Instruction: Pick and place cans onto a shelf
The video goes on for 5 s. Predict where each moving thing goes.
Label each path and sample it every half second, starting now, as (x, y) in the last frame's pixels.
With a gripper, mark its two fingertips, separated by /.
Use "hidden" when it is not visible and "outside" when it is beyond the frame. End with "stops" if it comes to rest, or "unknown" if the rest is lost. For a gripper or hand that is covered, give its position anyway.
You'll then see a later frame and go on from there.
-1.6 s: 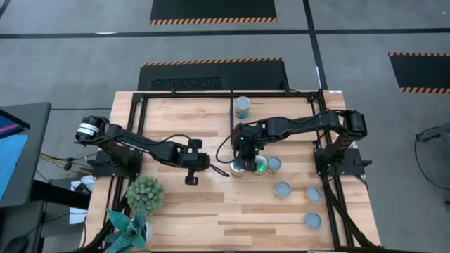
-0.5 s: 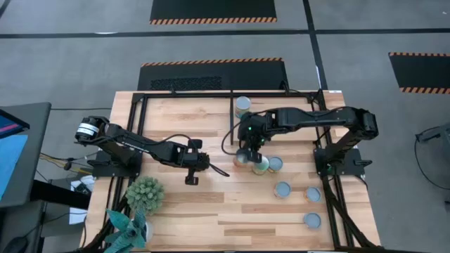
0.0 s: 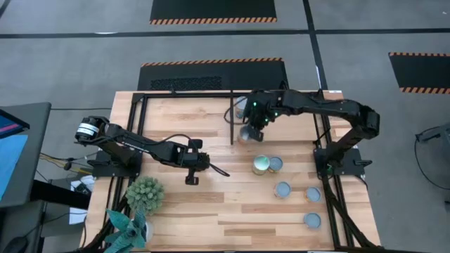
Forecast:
robot's right gripper: (248, 127)/(248, 127) (249, 120)/(249, 120) (246, 120)/(246, 120) (246, 120)/(246, 120) (246, 120)/(246, 119) (246, 121)/(247, 119) (250, 117)/(251, 115) (267, 125)/(268, 123) (267, 148)/(267, 146) (263, 160)/(264, 154) (259, 158)/(260, 152)

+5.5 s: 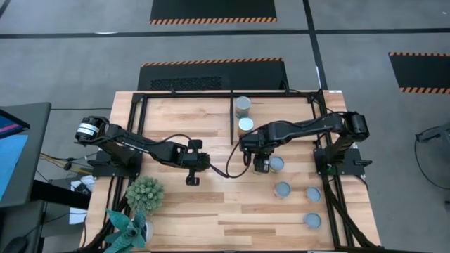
tall green can: (260, 165) (259, 161) (262, 140) (265, 122) (263, 118) (261, 115) stops
robot's right gripper: (260, 157)/(260, 155) (260, 153)/(260, 153) (267, 134)/(267, 134) (266, 114)/(266, 114) (262, 108)/(262, 108) (263, 103)/(263, 102) (263, 103)/(264, 102) (263, 99)/(265, 96) (266, 126)/(267, 123) (270, 122)/(271, 119) (270, 116)/(271, 114)

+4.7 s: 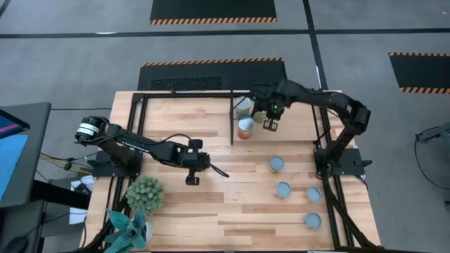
short yellow can: (276, 165) (276, 165) (276, 165) (276, 165) (276, 165) (276, 165) (276, 165) (276, 165) (275, 165) (273, 165) (272, 156)
robot's right gripper: (273, 118)/(274, 115) (267, 115)/(268, 112) (269, 115)/(270, 113) (259, 131)/(259, 129) (250, 129)/(251, 127) (271, 134)/(272, 132) (283, 151)/(283, 148) (281, 158)/(281, 155) (278, 159)/(279, 156) (277, 159)/(278, 157) (271, 159)/(271, 159)

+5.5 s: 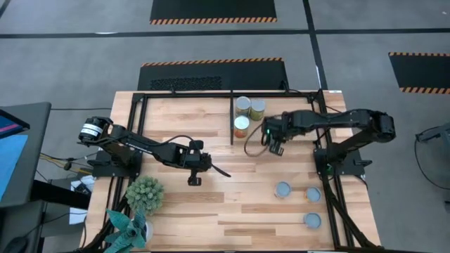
short yellow can: (271, 144) (273, 122) (274, 117) stops
robot's right gripper: (276, 137)/(276, 136) (276, 116)/(276, 116) (278, 111)/(278, 111) (276, 108)/(278, 106) (287, 132)/(289, 130) (287, 169)/(288, 166) (286, 183)/(287, 180) (285, 184)/(286, 181) (281, 190)/(282, 186) (281, 191)/(281, 187) (281, 187)/(282, 183)

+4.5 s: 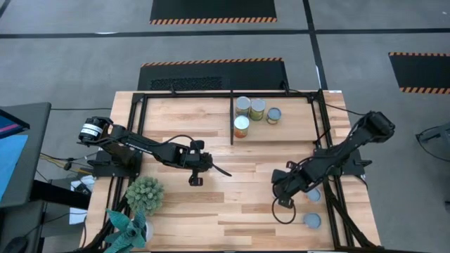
short red-orange can: (282, 192) (281, 193) (279, 199) (279, 201) (281, 203) (283, 204) (278, 183) (279, 170) (279, 157) (279, 149) (274, 148)
robot's right gripper: (281, 191)/(281, 187) (281, 187)/(282, 183) (282, 188)/(282, 184) (282, 188)/(282, 184) (283, 190)/(284, 187) (290, 206)/(291, 203) (282, 197)/(283, 194) (302, 172)/(305, 170) (299, 165)/(301, 164) (286, 158)/(288, 157) (283, 148)/(286, 147)

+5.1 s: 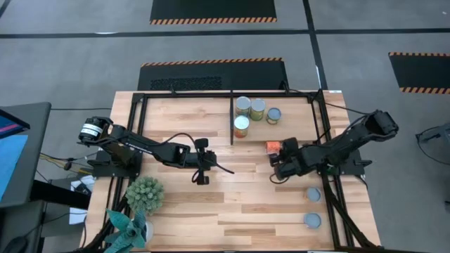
robot's right gripper: (280, 148)/(283, 147) (273, 149)/(275, 148) (282, 147)/(284, 146) (284, 146)/(286, 145) (278, 139)/(279, 137) (275, 141)/(276, 140) (274, 146)/(275, 145) (272, 144)/(273, 143) (273, 148)/(275, 146) (272, 147)/(276, 145) (267, 149)/(271, 146)

